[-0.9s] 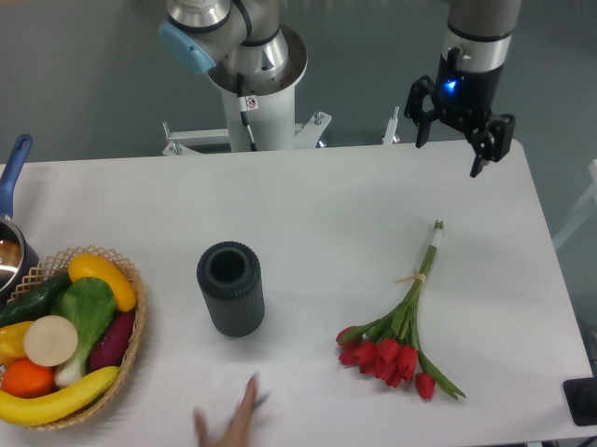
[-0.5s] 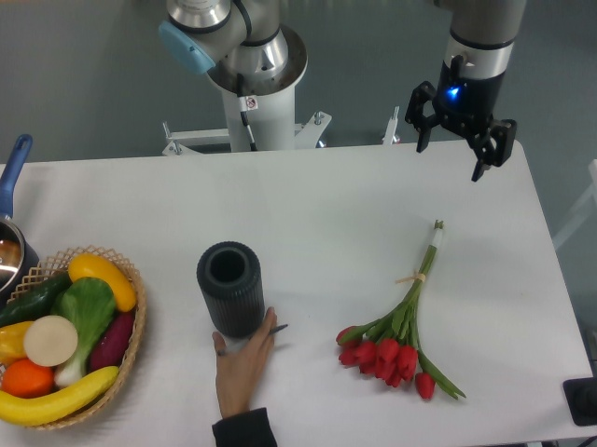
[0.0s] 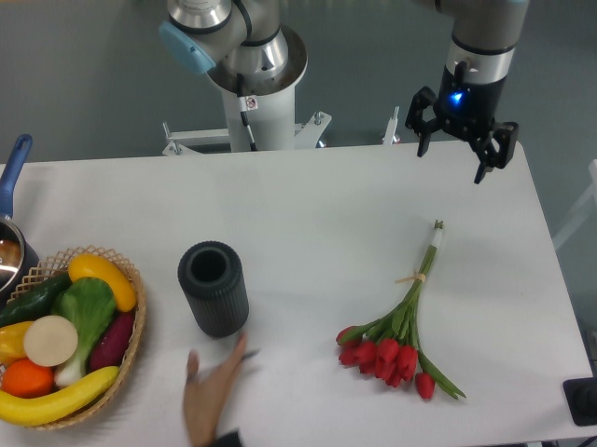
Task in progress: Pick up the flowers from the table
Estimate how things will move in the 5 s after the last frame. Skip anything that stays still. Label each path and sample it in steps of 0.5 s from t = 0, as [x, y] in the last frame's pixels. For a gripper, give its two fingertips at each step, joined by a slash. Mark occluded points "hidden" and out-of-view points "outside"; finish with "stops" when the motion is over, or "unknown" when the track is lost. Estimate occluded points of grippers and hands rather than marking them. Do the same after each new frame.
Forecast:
gripper: [475, 178]/[423, 153] [464, 209]/[408, 191] [450, 262]/[393, 249] [449, 289]/[396, 276] [443, 318]/[391, 303] [437, 323]/[387, 305] [429, 321]/[381, 301] [433, 317]/[386, 299] [423, 322]/[379, 304] [414, 320]/[389, 310] [419, 320]/[404, 315]

